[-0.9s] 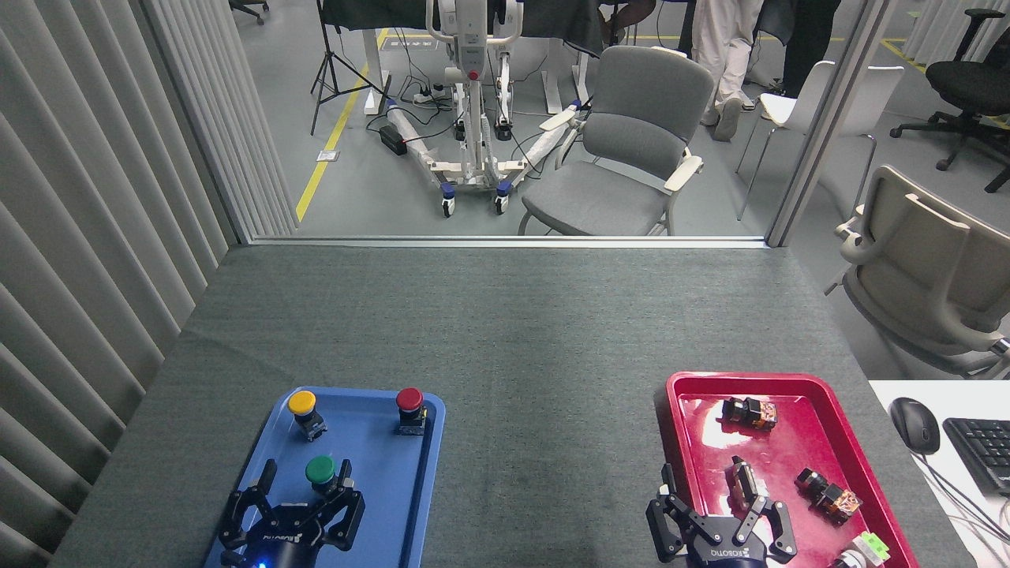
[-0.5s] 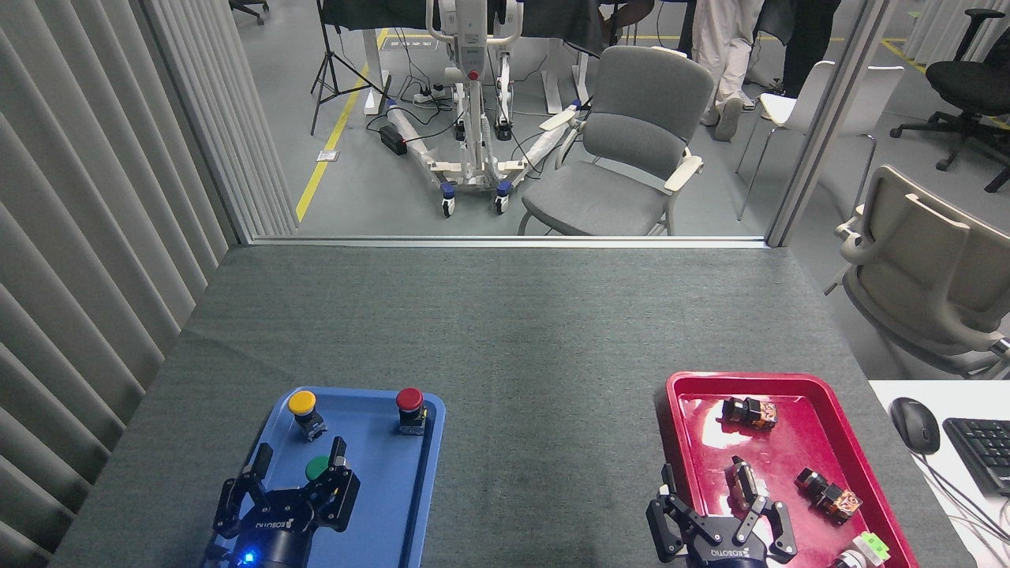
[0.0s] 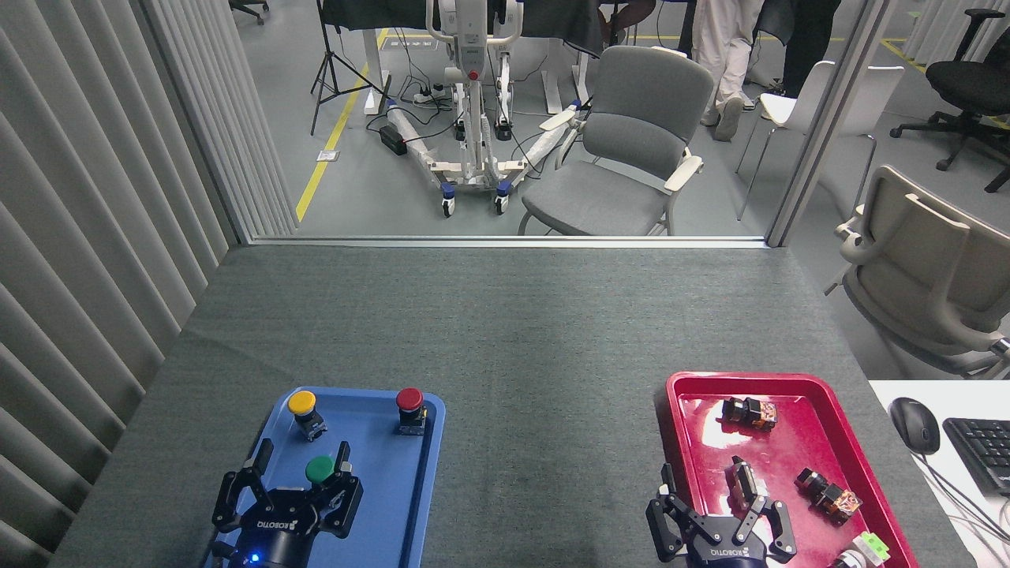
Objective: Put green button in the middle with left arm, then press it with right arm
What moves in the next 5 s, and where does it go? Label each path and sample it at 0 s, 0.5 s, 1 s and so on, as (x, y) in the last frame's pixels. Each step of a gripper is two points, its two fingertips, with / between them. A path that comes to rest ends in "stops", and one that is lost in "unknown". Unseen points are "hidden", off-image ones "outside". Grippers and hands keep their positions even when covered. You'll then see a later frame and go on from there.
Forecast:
green push button: (324, 478) (324, 478) (324, 478) (324, 478) (324, 478) (324, 478) (324, 478) (325, 478) (370, 461) (494, 441) (554, 476)
robot's left gripper: (275, 436)/(346, 440) (265, 443)/(336, 445) (266, 450)/(337, 450) (253, 461)/(326, 457) (267, 469)/(336, 452) (293, 483)/(359, 465) (304, 481)/(367, 463) (315, 468)/(351, 457) (336, 455)/(338, 455) (560, 429)/(560, 429) (555, 457)/(573, 468)

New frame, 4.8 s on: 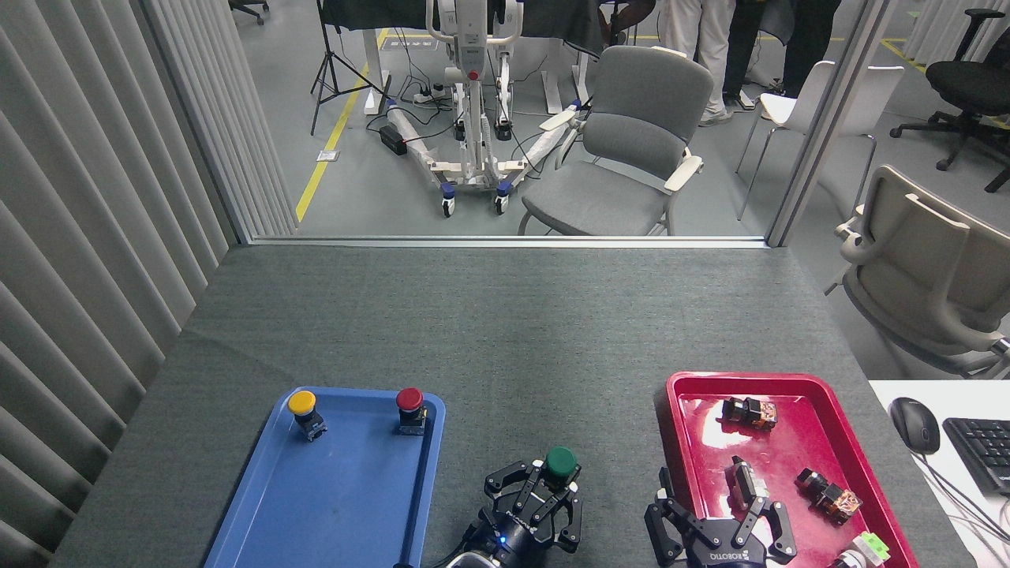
robot's left gripper: (573, 456)/(574, 457) (531, 455)/(586, 489) (457, 445)/(519, 471) (277, 457)/(348, 459) (254, 457)/(326, 459) (255, 459)/(328, 463) (261, 448)/(334, 457) stops
robot's right gripper: (733, 468)/(663, 471) (732, 470)/(662, 472) (669, 453)/(642, 455) (604, 448)/(597, 449) (572, 456)/(564, 458) (559, 460)/(549, 463) (561, 466)/(549, 468) (554, 473)/(543, 476) (560, 467)/(549, 470) (585, 444)/(549, 450) (674, 452)/(606, 455)

